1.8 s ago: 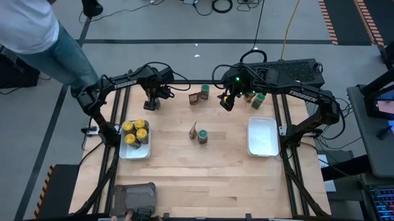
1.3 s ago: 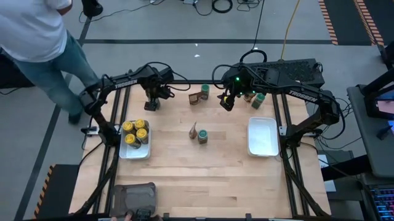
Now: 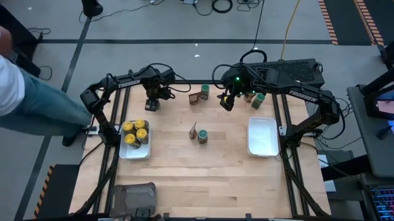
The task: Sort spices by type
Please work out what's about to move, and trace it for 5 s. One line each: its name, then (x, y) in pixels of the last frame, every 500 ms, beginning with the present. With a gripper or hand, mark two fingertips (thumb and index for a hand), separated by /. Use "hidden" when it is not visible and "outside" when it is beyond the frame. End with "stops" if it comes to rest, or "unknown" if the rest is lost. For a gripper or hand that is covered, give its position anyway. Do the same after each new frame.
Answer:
green-capped spice jar: (156, 104) (161, 102) (166, 101) (166, 115) (167, 126) hidden hidden hidden hidden hidden hidden
robot's left gripper: (154, 97)/(152, 104) (155, 92)/(154, 100) (163, 94)/(162, 102) (166, 105)/(165, 114) (158, 123)/(159, 132) (145, 147)/(148, 155) (130, 165)/(130, 176) (123, 180)/(121, 192) (122, 187)/(120, 198) (121, 188)/(120, 200) (119, 189)/(118, 200)
robot's right gripper: (218, 96)/(223, 86) (218, 94)/(223, 84) (220, 90)/(225, 81) (221, 88)/(227, 79) (218, 82)/(223, 73) (213, 83)/(216, 73) (206, 94)/(210, 85) (202, 106)/(206, 96) (202, 113)/(206, 103) (202, 115)/(206, 105) (204, 116)/(207, 106)

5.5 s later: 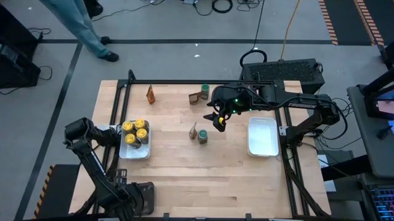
human hand: outside outside outside outside outside outside (190, 214)/(185, 204) (191, 215)/(185, 206) (191, 217)/(185, 209) (192, 218)/(185, 212) (192, 219)/(186, 213)
robot's left gripper: (119, 186)/(118, 197) (119, 186)/(117, 198) (115, 183)/(113, 200) (130, 174)/(129, 192) (179, 127)/(182, 142) (198, 87)/(204, 99) (202, 74)/(207, 84) (205, 77)/(213, 85) (203, 78)/(211, 86) (202, 83)/(210, 92) (202, 85)/(210, 94)
robot's right gripper: (204, 116)/(207, 106) (204, 116)/(207, 106) (204, 116)/(207, 105) (205, 116)/(208, 106) (215, 114)/(218, 103) (231, 95)/(235, 84) stops

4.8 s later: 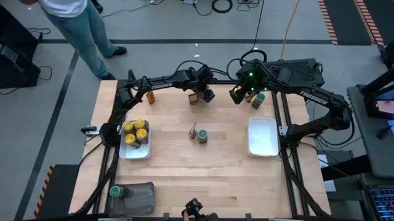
green-capped spice jar: hidden hidden hidden hidden (207, 80) (198, 83) (179, 115) (153, 152) hidden hidden hidden
robot's left gripper: (202, 85)/(210, 93) (203, 85)/(211, 93) (204, 86)/(209, 92) (205, 84)/(209, 90) (207, 71)/(212, 77) (197, 75)/(202, 82) (179, 105)/(182, 114) (153, 146)/(154, 158) (139, 171)/(138, 183) (135, 186)/(132, 198) (136, 187)/(131, 198)
robot's right gripper: (229, 91)/(236, 85) (230, 92)/(237, 86) (230, 92)/(237, 86) (231, 94)/(239, 87) (232, 94)/(238, 86) (232, 95)/(238, 86) (228, 102)/(232, 93) (215, 115)/(219, 107) (207, 134)/(212, 126) (206, 141)/(211, 132) (206, 141)/(211, 132)

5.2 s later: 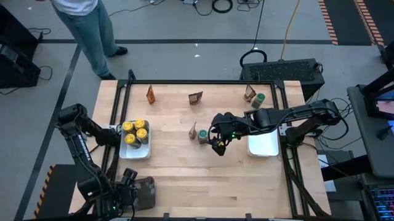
robot's left gripper: (137, 190)/(132, 201) (137, 189)/(132, 199) (136, 189)/(131, 198) (137, 187)/(131, 200) (138, 192)/(131, 206) (161, 174)/(156, 189) (191, 144)/(190, 159) (208, 120)/(209, 133) (213, 125)/(214, 136) (205, 128)/(206, 140) (204, 128)/(205, 139)
robot's right gripper: (207, 142)/(211, 132) (206, 141)/(211, 132) (206, 141)/(211, 132) (206, 141)/(211, 132) (206, 141)/(211, 132) (207, 142)/(211, 132) (224, 129)/(228, 119) (235, 118)/(240, 108) (243, 107)/(248, 96) (242, 103)/(247, 93) (239, 102)/(244, 91)

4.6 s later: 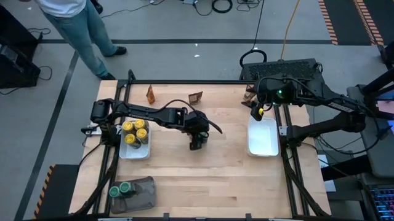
green-capped spice jar: (203, 137) (203, 137) (203, 137) (203, 137) (205, 136) (206, 133) (184, 145) (161, 165) hidden hidden hidden
robot's left gripper: (204, 129)/(205, 140) (205, 128)/(206, 140) (205, 129)/(206, 140) (205, 130)/(206, 139) (205, 130)/(206, 138) (214, 123)/(214, 132) (184, 134)/(183, 145) (156, 164)/(155, 176) (143, 178)/(143, 189) stops
robot's right gripper: (242, 103)/(246, 92) (239, 102)/(244, 92) (239, 102)/(244, 92) (239, 102)/(244, 91) (239, 102)/(244, 91) (240, 103)/(244, 91) (237, 104)/(242, 95) (219, 122)/(223, 112) (205, 139)/(209, 129) stops

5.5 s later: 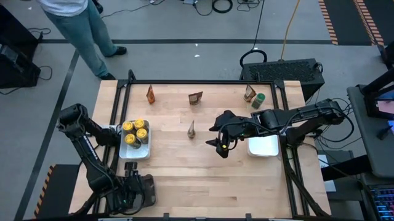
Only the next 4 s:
robot's left gripper: (142, 180)/(141, 191) (140, 180)/(139, 193) (138, 181)/(137, 194) (136, 178)/(136, 190) (134, 181)/(134, 191) (133, 180)/(133, 191) (134, 179)/(133, 195) (137, 168)/(138, 185) (162, 151)/(164, 167)
robot's right gripper: (206, 142)/(209, 131) (206, 142)/(210, 131) (206, 142)/(210, 131) (206, 142)/(210, 131) (206, 142)/(209, 131) (206, 142)/(209, 131) (206, 142)/(209, 131) (206, 141)/(209, 130) (214, 126)/(219, 117)

